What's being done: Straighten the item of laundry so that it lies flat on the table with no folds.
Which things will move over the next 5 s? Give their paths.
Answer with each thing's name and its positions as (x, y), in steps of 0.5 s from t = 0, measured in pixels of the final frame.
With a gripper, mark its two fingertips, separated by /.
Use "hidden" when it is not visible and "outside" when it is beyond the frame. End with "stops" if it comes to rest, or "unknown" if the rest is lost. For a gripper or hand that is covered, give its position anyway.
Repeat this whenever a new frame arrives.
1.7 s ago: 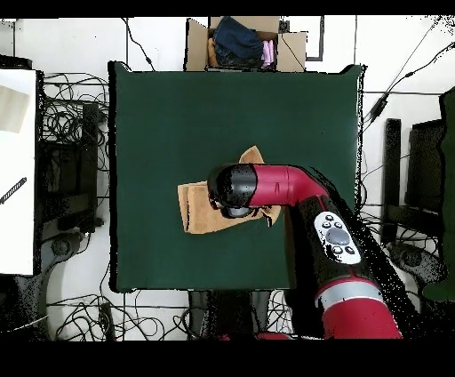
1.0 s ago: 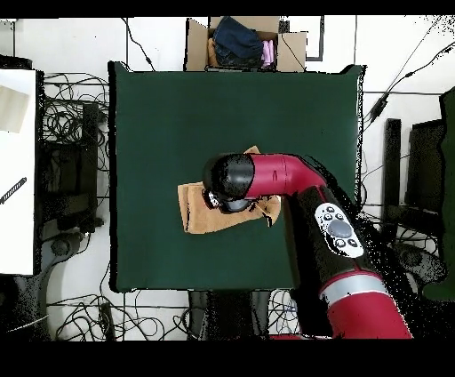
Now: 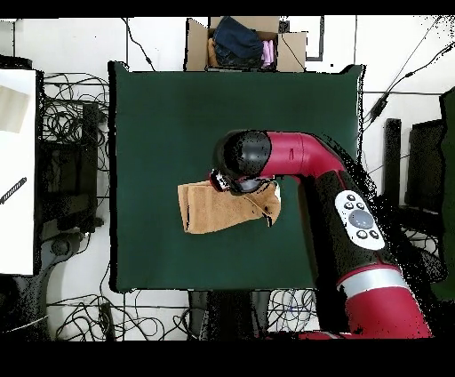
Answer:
gripper: (223, 184)/(235, 178) (235, 184)/(247, 177) (234, 192)/(245, 185) (229, 192)/(240, 185) (226, 193)/(236, 186) (225, 193)/(235, 186) (221, 190)/(231, 182) (225, 186)/(225, 186) (225, 186)/(225, 186) (227, 190)/(227, 190) (234, 201)/(234, 201)

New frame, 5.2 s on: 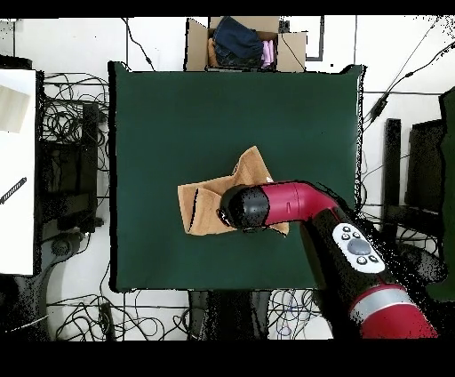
orange towel: (235, 199) (235, 200) (235, 200) (235, 201) (235, 203) (235, 211) (232, 221) (231, 224) stops
gripper: (234, 207)/(234, 207) (230, 218)/(230, 218) (230, 217)/(230, 217) (226, 224)/(226, 224) (229, 244)/(229, 244) (231, 258)/(231, 258) (233, 269)/(233, 269) (234, 273)/(234, 273) (229, 278)/(229, 278) (222, 286)/(234, 279) (222, 286)/(233, 278)

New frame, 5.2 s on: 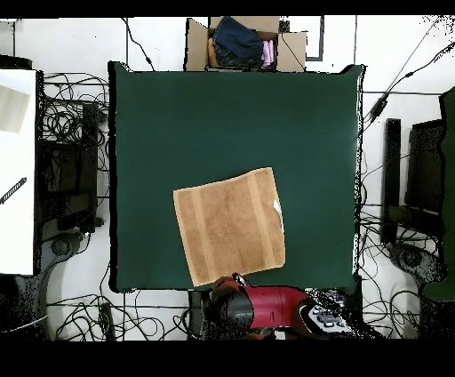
gripper: (219, 285)/(230, 278) (211, 266)/(222, 260) (211, 253)/(223, 247) (216, 252)/(228, 247) (216, 248)/(228, 243) (219, 241)/(231, 237) stops

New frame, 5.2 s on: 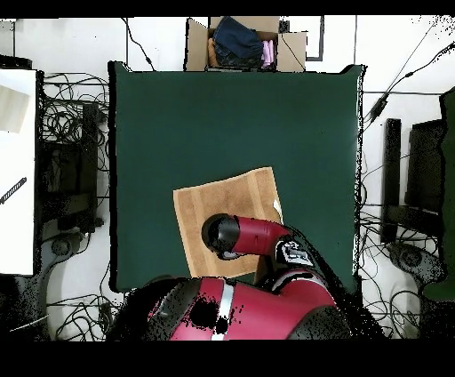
gripper: (220, 241)/(232, 236) (224, 228)/(236, 223) (227, 212)/(239, 207) (229, 206)/(241, 201) stops

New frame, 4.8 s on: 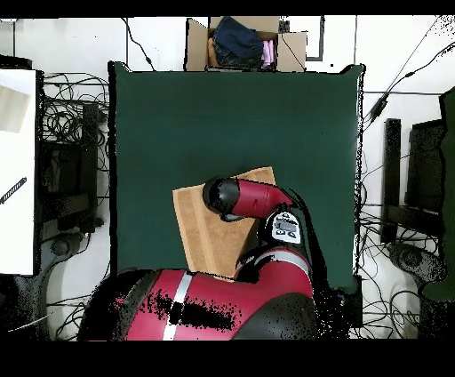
gripper: (229, 203)/(240, 199) (229, 203)/(240, 199) (228, 203)/(240, 199) (228, 203)/(240, 198) (228, 203)/(239, 198) (226, 197)/(238, 192) (226, 188)/(238, 184) (226, 187)/(238, 182) (227, 192)/(238, 187) stops

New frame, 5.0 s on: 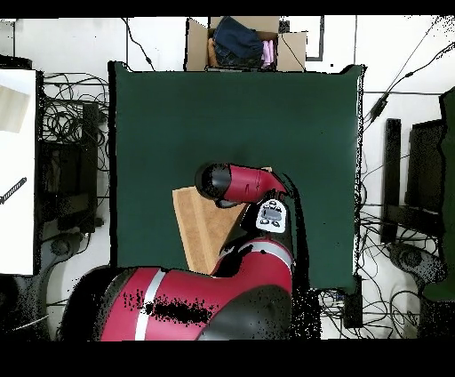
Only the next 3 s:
gripper: (227, 191)/(239, 186) (227, 188)/(239, 183) (228, 182)/(240, 178) (228, 190)/(241, 186) (228, 201)/(241, 196) (226, 210)/(238, 206) (224, 210)/(237, 205)

